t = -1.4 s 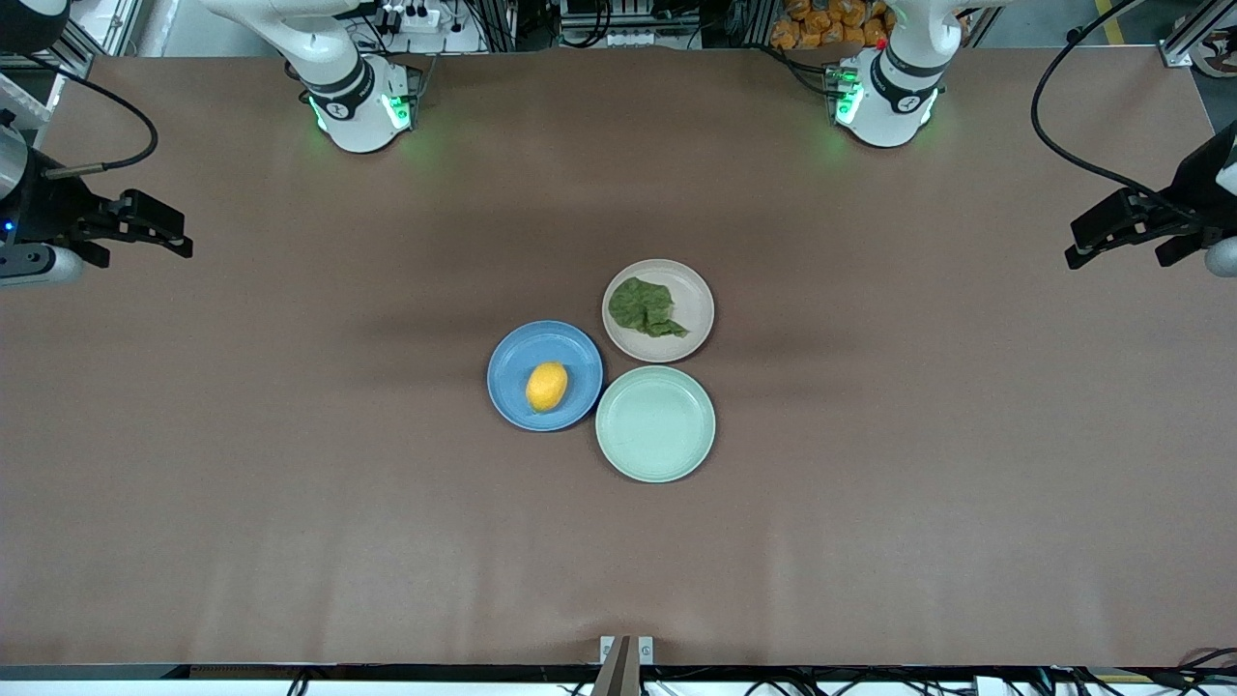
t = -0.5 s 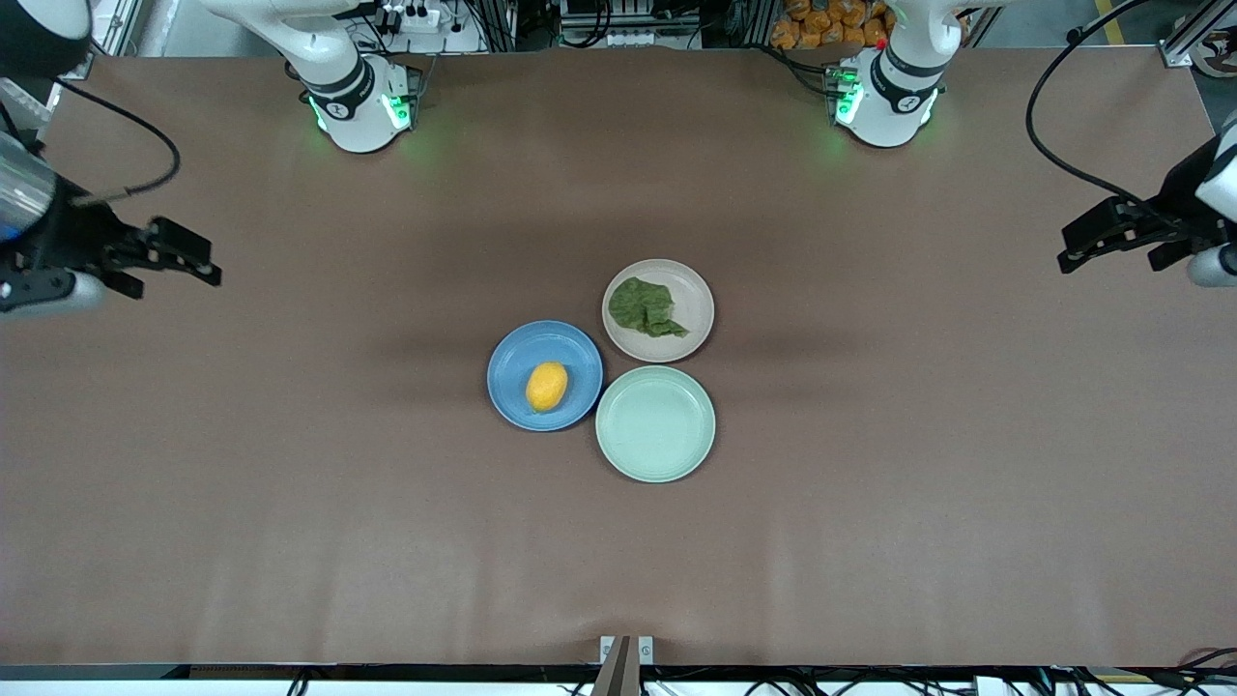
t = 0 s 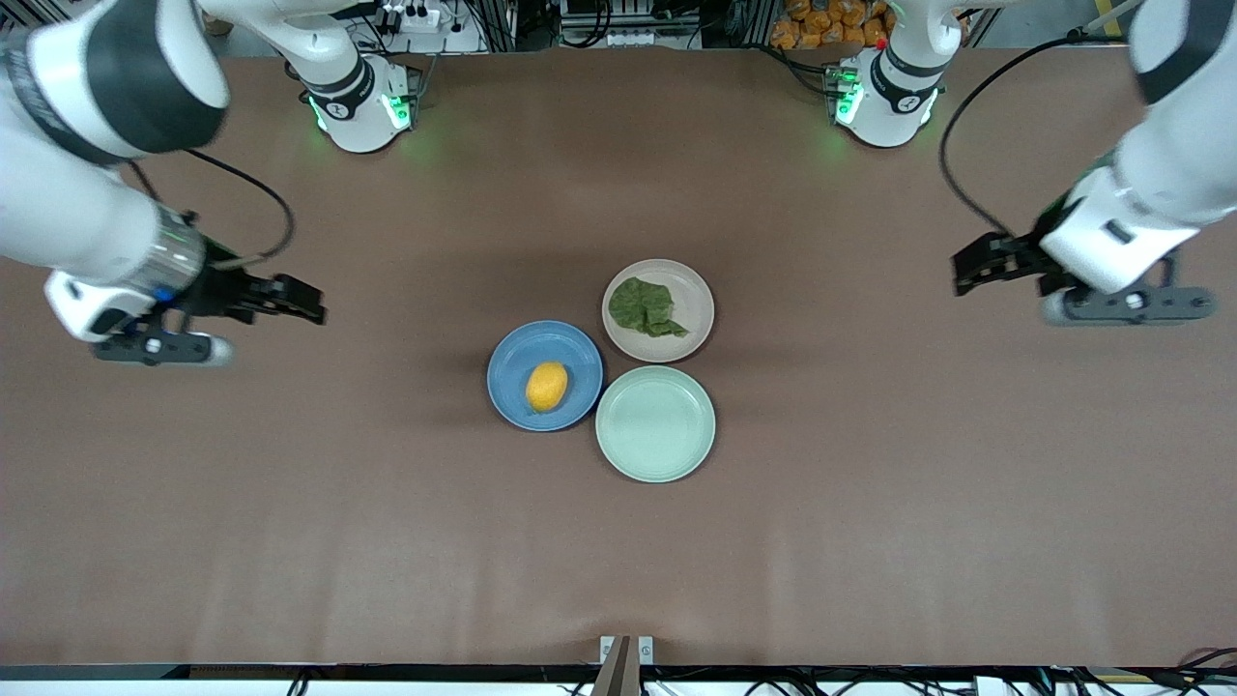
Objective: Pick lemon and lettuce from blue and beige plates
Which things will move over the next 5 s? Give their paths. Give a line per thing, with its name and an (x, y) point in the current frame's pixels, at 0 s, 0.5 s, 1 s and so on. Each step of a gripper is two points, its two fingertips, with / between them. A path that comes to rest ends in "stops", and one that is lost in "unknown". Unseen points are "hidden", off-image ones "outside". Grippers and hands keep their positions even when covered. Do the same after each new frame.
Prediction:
yellow lemon: (547, 387) (547, 387) (547, 387) (547, 387) (547, 387) (547, 387) (505, 387) (444, 388) (391, 391) (339, 394) (299, 396)
green lettuce leaf: (646, 307) (646, 307) (646, 307) (646, 307) (646, 307) (646, 307) (646, 307) (656, 312) (690, 327) (724, 341) (788, 363)
robot's left gripper: (961, 289)/(1038, 289) (806, 309)/(876, 302) (698, 318)/(758, 303) (654, 325)/(707, 311) (643, 320)/(692, 308) (634, 327)/(681, 314) (638, 328)/(680, 316) (642, 323)/(666, 316) (652, 324)/(653, 324) (678, 326)/(679, 326) (811, 375)/(812, 374)
robot's right gripper: (255, 316)/(320, 317) (409, 340)/(466, 354) (499, 350)/(550, 369) (520, 360)/(567, 379) (527, 370)/(572, 388) (537, 370)/(573, 385) (532, 373)/(562, 386) (400, 370)/(436, 377) (295, 381)/(329, 382) (291, 383)/(322, 379) (288, 383)/(319, 378)

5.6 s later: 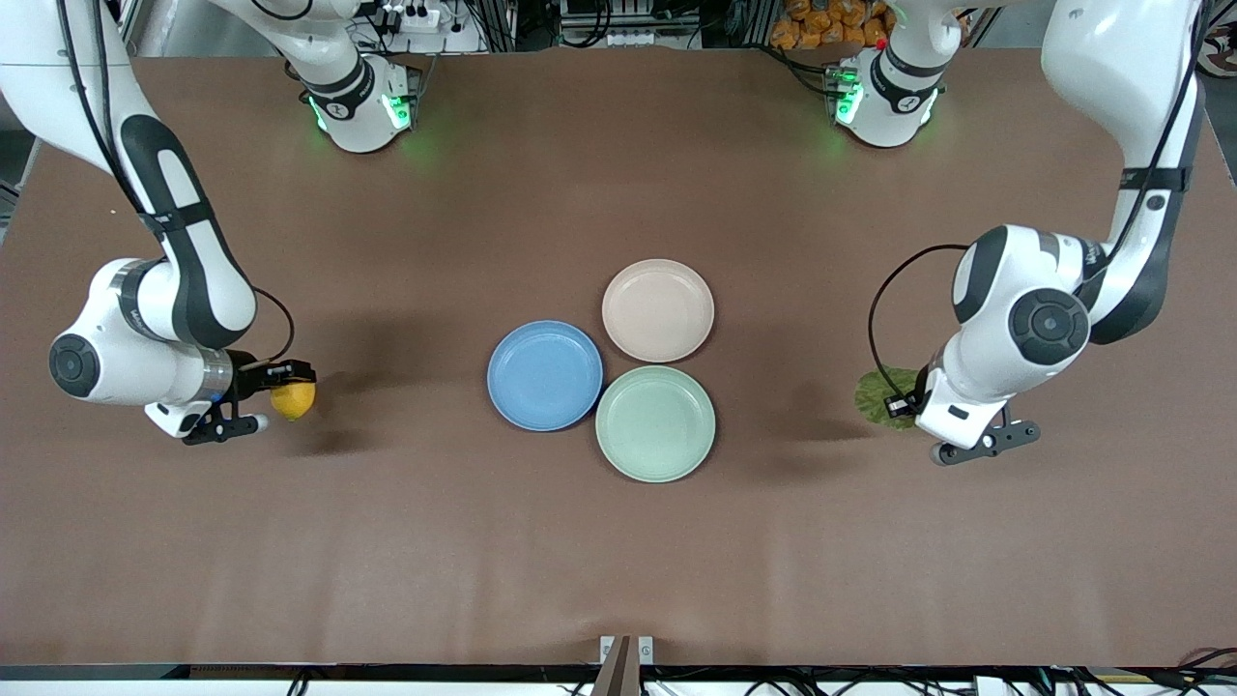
robot's left gripper: (909, 411)/(910, 411) (903, 416)/(904, 415) (897, 425)/(922, 416) (922, 439)/(981, 419) (969, 398)/(1038, 375) (985, 354)/(1057, 331) (998, 303)/(1072, 279) (1018, 306)/(1090, 280) (1030, 297)/(1103, 271) (1026, 290)/(1100, 266) (1023, 283)/(1097, 258)
robot's right gripper: (281, 383)/(311, 376) (271, 384)/(317, 374) (254, 377)/(300, 365) (183, 365)/(238, 352) (128, 314)/(198, 304) (99, 265)/(181, 250) (101, 279)/(184, 263) (98, 278)/(181, 264) stops

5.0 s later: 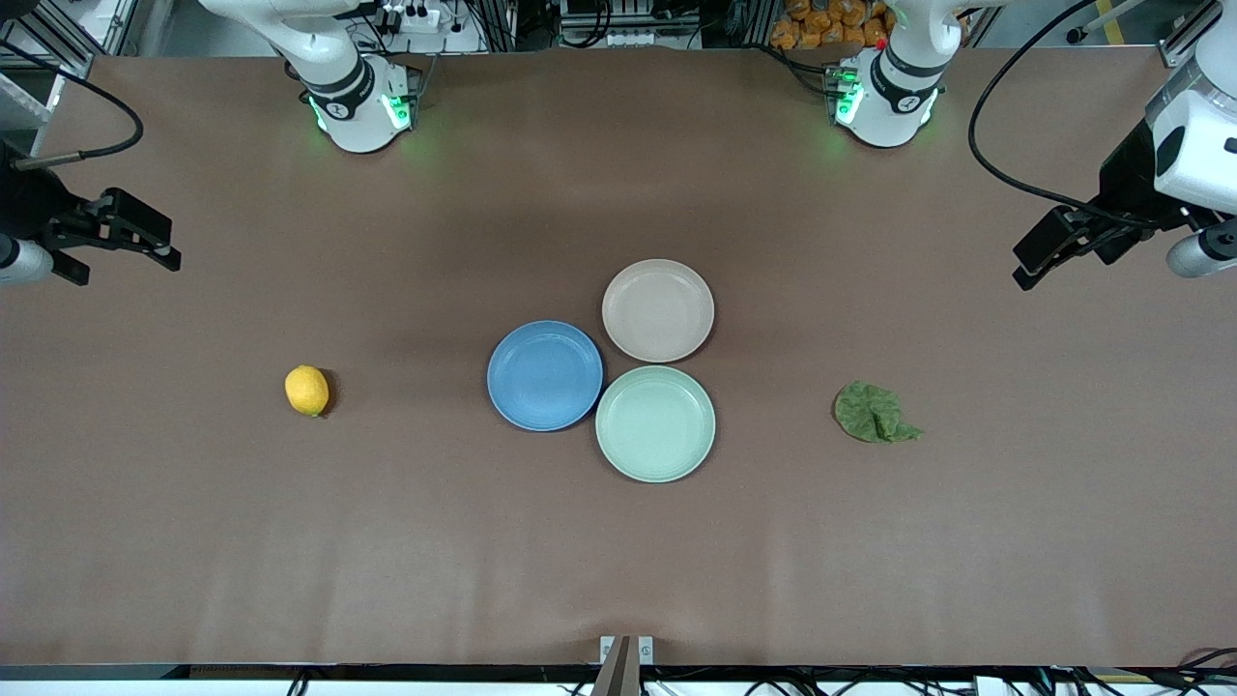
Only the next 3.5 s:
robot's left gripper: (1023, 283)/(1097, 259) (1025, 275)/(1100, 250) (1017, 260)/(1092, 237) (1031, 235)/(1110, 223) (1036, 231)/(1116, 221) (1044, 233)/(1124, 222) (1057, 234)/(1136, 221) (1056, 232)/(1136, 220)

